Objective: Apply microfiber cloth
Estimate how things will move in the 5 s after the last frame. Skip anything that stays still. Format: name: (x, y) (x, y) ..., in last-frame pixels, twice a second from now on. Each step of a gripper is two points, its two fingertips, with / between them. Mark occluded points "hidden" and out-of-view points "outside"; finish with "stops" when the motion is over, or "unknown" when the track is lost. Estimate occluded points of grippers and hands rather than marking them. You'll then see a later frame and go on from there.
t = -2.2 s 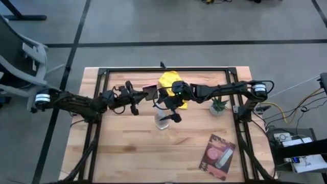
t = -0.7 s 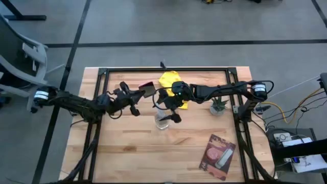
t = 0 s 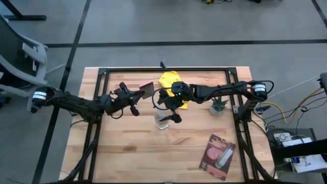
pink smartphone: (147, 90) (147, 91) (146, 91) (143, 87) (140, 86) (142, 86) (147, 89) (148, 91) (146, 83) (144, 84) (142, 86)
clear spray bottle: (161, 117) (161, 117) (161, 116) (160, 115) (162, 118) (162, 118) (161, 117) (161, 116) (161, 115) (170, 116) (178, 118)
left gripper: (145, 91)/(145, 94) (145, 92)/(145, 94) (144, 92)/(144, 94) (140, 89)/(141, 91) (138, 88)/(139, 89) (139, 90)/(140, 88) (145, 95)/(147, 92) (146, 96)/(147, 94) (144, 88)/(145, 86) (142, 89)/(143, 87) (140, 90)/(141, 88)
right gripper: (159, 121)/(154, 107) (159, 120)/(154, 108) (159, 119)/(155, 109) (158, 118)/(155, 110) (159, 120)/(154, 108) (158, 119)/(154, 109) (158, 119)/(154, 108) (157, 117)/(154, 108) (156, 116)/(155, 109) (165, 117)/(163, 109) (173, 118)/(172, 109)

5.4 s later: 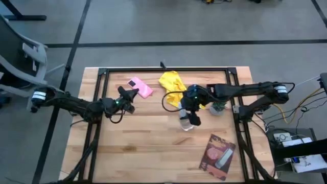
pink smartphone: (140, 87) (141, 88) (142, 88) (142, 88) (142, 88) (142, 88) (142, 88) (142, 89) (142, 89) (142, 91) (144, 94)
clear spray bottle: (185, 119) (188, 118) (191, 118) (191, 118) (191, 118) (191, 118) (191, 118) (191, 118) (197, 120) stops
right gripper: (180, 119)/(179, 109) (185, 119)/(185, 106) (191, 120)/(192, 103) (196, 110)/(198, 95) (181, 103)/(184, 87) (172, 103)/(174, 88) (170, 108)/(169, 94) (173, 116)/(172, 103) (179, 118)/(178, 107) (178, 110)/(179, 100) (175, 100)/(178, 91)

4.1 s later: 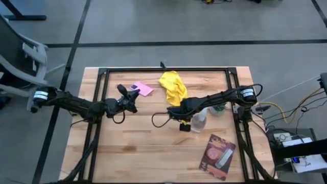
pink smartphone: (142, 89) (143, 91) (144, 94) (145, 97) (146, 98) (146, 100) (145, 100) (148, 98) (150, 100) stops
yellow microfiber cloth: (174, 89) (174, 89) (174, 89) (168, 93) (155, 102) (152, 105) stops
left gripper: (139, 91)/(140, 89) (140, 95)/(141, 92) (141, 98)/(142, 95) (142, 100)/(142, 97) (142, 100)/(143, 99) (143, 101)/(143, 103) (143, 101)/(144, 102) (146, 99)/(147, 101) (148, 100)/(149, 102) (148, 100)/(149, 101) (147, 103)/(148, 101)
right gripper: (180, 119)/(179, 107) (177, 108)/(179, 98) (175, 98)/(178, 89) (167, 102)/(170, 96) (154, 110)/(155, 107) (150, 115)/(151, 113) (152, 117)/(153, 114) (154, 117)/(155, 114) (156, 118)/(157, 115) stops

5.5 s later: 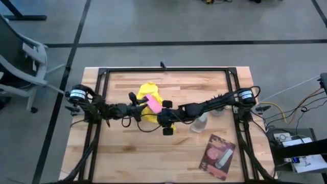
right gripper: (161, 120)/(161, 112) (161, 113)/(161, 104) (160, 113)/(160, 104) (160, 113)/(160, 104) (160, 113)/(160, 104) (160, 113)/(160, 104) (157, 114)/(158, 104) (155, 116)/(156, 107) (154, 115)/(157, 107) (153, 113)/(157, 105) (152, 111)/(155, 105)

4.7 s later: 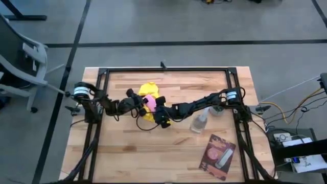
pink smartphone: (151, 104) (151, 103) (150, 101) (153, 100) (158, 101) (158, 104) stops
yellow microfiber cloth: (153, 103) (152, 103) (152, 104) (152, 104) (154, 105) (156, 105) stops
left gripper: (146, 96)/(147, 101) (146, 96)/(148, 101) (142, 94)/(145, 98) (141, 96)/(142, 99) (143, 99)/(143, 103) (145, 100)/(146, 103) (148, 101)/(150, 103) (148, 101)/(150, 104) (148, 103)/(149, 106) (148, 106)/(149, 110) (148, 105)/(148, 109)
right gripper: (152, 112)/(156, 105) (151, 110)/(155, 105) (150, 108)/(154, 102) (152, 105)/(155, 99) (154, 105)/(158, 99) (154, 105)/(158, 100) (154, 106)/(159, 101) (155, 105)/(159, 101) (155, 105)/(160, 101) (154, 108)/(160, 103) (152, 106)/(158, 102)

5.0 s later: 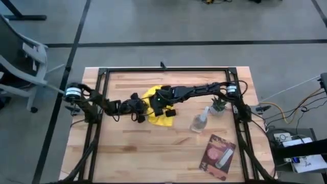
pink smartphone: (157, 106) (154, 108) (152, 110) (150, 112) (150, 112) (150, 112) (150, 111) (151, 109) (157, 103) (163, 97) (168, 96)
yellow microfiber cloth: (157, 106) (155, 108) (152, 110) (150, 112) (151, 112) (151, 112) (151, 112) stops
left gripper: (148, 105)/(148, 109) (147, 107)/(149, 113) (147, 110)/(149, 117) (147, 112)/(149, 120) (142, 108)/(141, 115) (142, 109)/(141, 114) (143, 109)/(143, 113) (143, 109)/(143, 113) (150, 109)/(150, 113) (156, 109)/(157, 113) (163, 107)/(163, 113)
right gripper: (152, 106)/(158, 102) (154, 109)/(158, 105) (156, 113)/(158, 107) (157, 115)/(158, 109) (158, 113)/(158, 108) (155, 115)/(155, 109) (155, 113)/(156, 107) (156, 112)/(156, 106) (160, 106)/(161, 100) (165, 99)/(166, 94) (169, 98)/(170, 93)

